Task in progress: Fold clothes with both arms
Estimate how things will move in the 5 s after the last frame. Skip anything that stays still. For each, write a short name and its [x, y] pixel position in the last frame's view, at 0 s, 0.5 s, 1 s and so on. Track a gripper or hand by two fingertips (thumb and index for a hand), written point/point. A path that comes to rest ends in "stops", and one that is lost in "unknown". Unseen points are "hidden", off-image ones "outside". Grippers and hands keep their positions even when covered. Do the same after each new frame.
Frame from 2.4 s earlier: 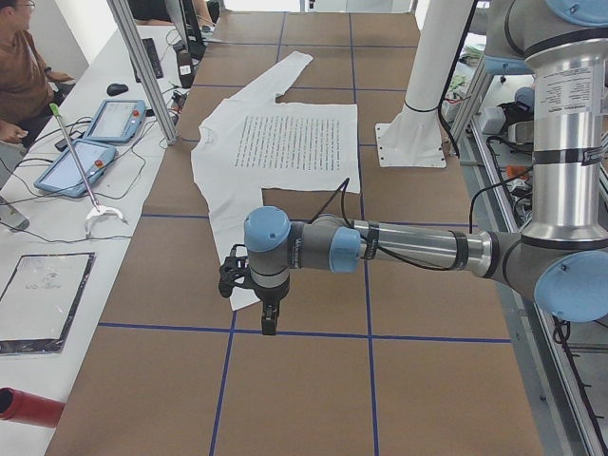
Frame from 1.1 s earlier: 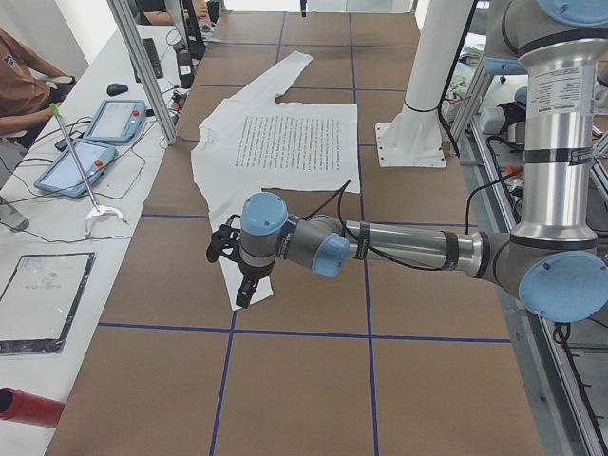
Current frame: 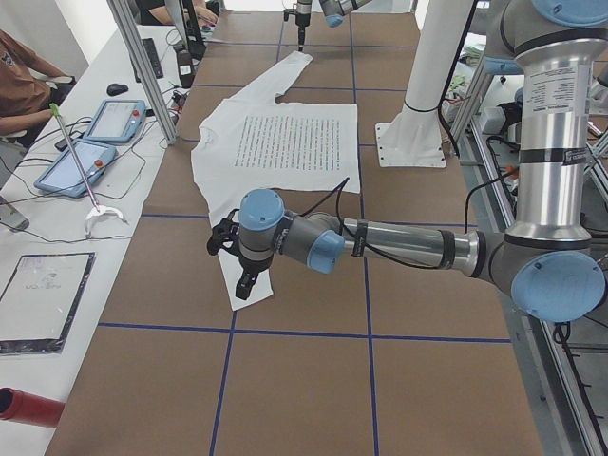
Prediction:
human hand on the left: [55, 109]/[59, 113] [54, 107]/[58, 111] [54, 105]/[58, 109] [53, 104]/[57, 107] [42, 121]/[46, 126] [32, 138]/[35, 144] [21, 155]/[25, 162] outside outside outside outside
robot's right gripper: [302, 52]/[301, 45] [304, 56]/[303, 49] [305, 58]/[304, 52] [304, 60]/[304, 55] [303, 58]/[303, 56] [301, 55]/[301, 54] [295, 48]/[295, 48] [280, 48]/[280, 48] [263, 47]/[263, 47] [258, 60]/[258, 60] [260, 93]/[260, 93]

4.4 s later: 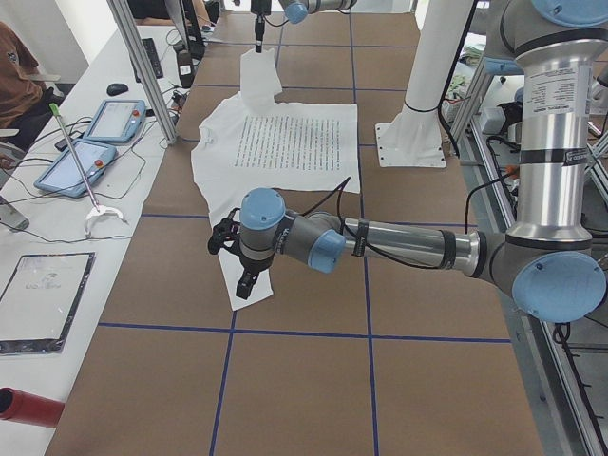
human hand on the left: outside outside [28, 115]/[30, 121] [45, 105]/[48, 110] [62, 96]/[66, 100] stops
robot's left gripper: [246, 293]/[261, 264] [248, 295]/[262, 266] [248, 295]/[262, 266] [248, 297]/[262, 268] [248, 299]/[262, 270] [246, 303]/[257, 273] [251, 303]/[255, 273] [260, 300]/[258, 271] [257, 303]/[254, 277] [254, 311]/[251, 285] [258, 311]/[256, 286]
robot's right gripper: [259, 53]/[259, 53] [259, 82]/[259, 82] [261, 120]/[261, 120] [266, 152]/[266, 152] [275, 167]/[274, 163] [270, 161]/[268, 150] [266, 110]/[265, 98] [269, 62]/[267, 50] [276, 44]/[275, 34] [279, 39]/[278, 29] [279, 39]/[277, 28]

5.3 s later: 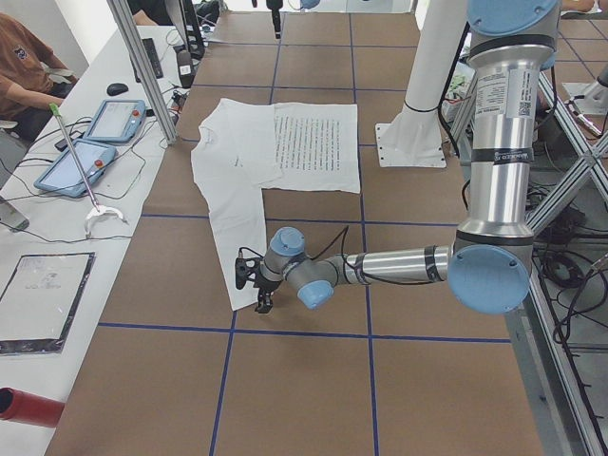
white long-sleeved printed shirt: [263, 171] [263, 171] [263, 171] [263, 171] [264, 168] [265, 165] [266, 161] [269, 154] [272, 147] [273, 142] [273, 139]
robot's left gripper: [258, 310]/[257, 287] [256, 306]/[255, 289] [256, 306]/[255, 289] [256, 306]/[255, 291] [255, 301]/[255, 293] [254, 284]/[254, 284] [252, 245]/[252, 245] [244, 159]/[244, 159] [256, 97]/[255, 96] [252, 74]/[252, 73] [256, 63]/[256, 63]
robot's right gripper: [279, 39]/[278, 29] [280, 39]/[278, 29] [280, 38]/[278, 28] [280, 38]/[278, 28] [280, 38]/[279, 28] [280, 37]/[279, 27] [290, 34]/[288, 24] [299, 33]/[298, 23] stops

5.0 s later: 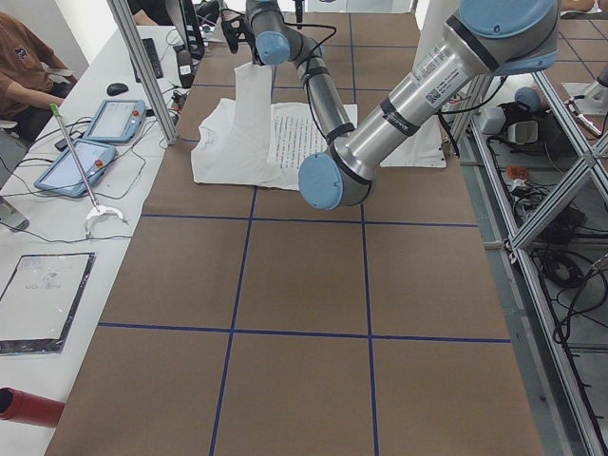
robot's left gripper: [256, 63]/[256, 62] [254, 70]/[254, 69] [258, 79]/[258, 78] [266, 88]/[266, 87] [274, 95]/[273, 95] [279, 101]/[279, 101] [288, 104]/[288, 102] [296, 115]/[292, 104] [298, 122]/[291, 103] [298, 127]/[295, 107] [301, 142]/[298, 122]
robot's right gripper: [301, 30]/[300, 21] [301, 30]/[300, 21] [300, 30]/[299, 21] [299, 31]/[299, 23] [298, 31]/[297, 24] [297, 31]/[297, 23] [297, 29]/[297, 22] [295, 27]/[295, 19] [295, 30]/[294, 23] [303, 57]/[304, 50] [323, 80]/[323, 71]

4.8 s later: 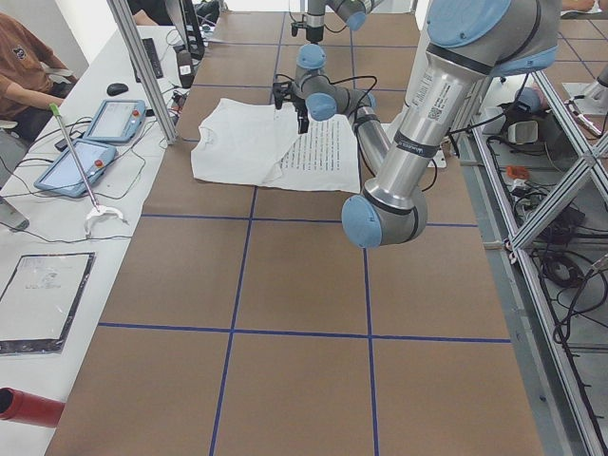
robot's left gripper: [300, 134]/[298, 113] [301, 149]/[299, 129] [307, 159]/[303, 139] [316, 162]/[313, 140] stops
robot's right gripper: [314, 71]/[314, 62] [333, 89]/[332, 80] [344, 99]/[344, 89] [349, 107]/[348, 96] [350, 110]/[350, 100] [350, 112]/[350, 101] [350, 111]/[350, 102] [351, 110]/[351, 102] stops

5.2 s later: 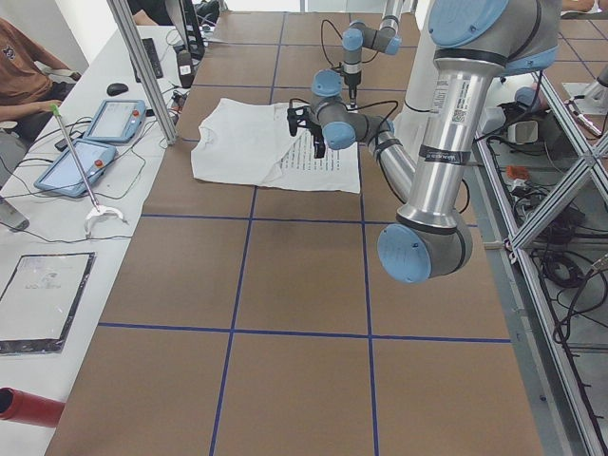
robot's left gripper: [316, 157]/[314, 136] [317, 162]/[314, 141] [326, 176]/[320, 156] [347, 184]/[339, 165] [353, 193]/[345, 176] [357, 197]/[350, 182] [359, 197]/[354, 185] [359, 196]/[355, 186] [359, 194]/[355, 186] [359, 192]/[356, 186] [357, 184]/[357, 183]
robot's right gripper: [354, 108]/[354, 106] [353, 105]/[353, 105] [351, 104]/[351, 104] [347, 101]/[347, 100] [346, 100]/[346, 99] stops

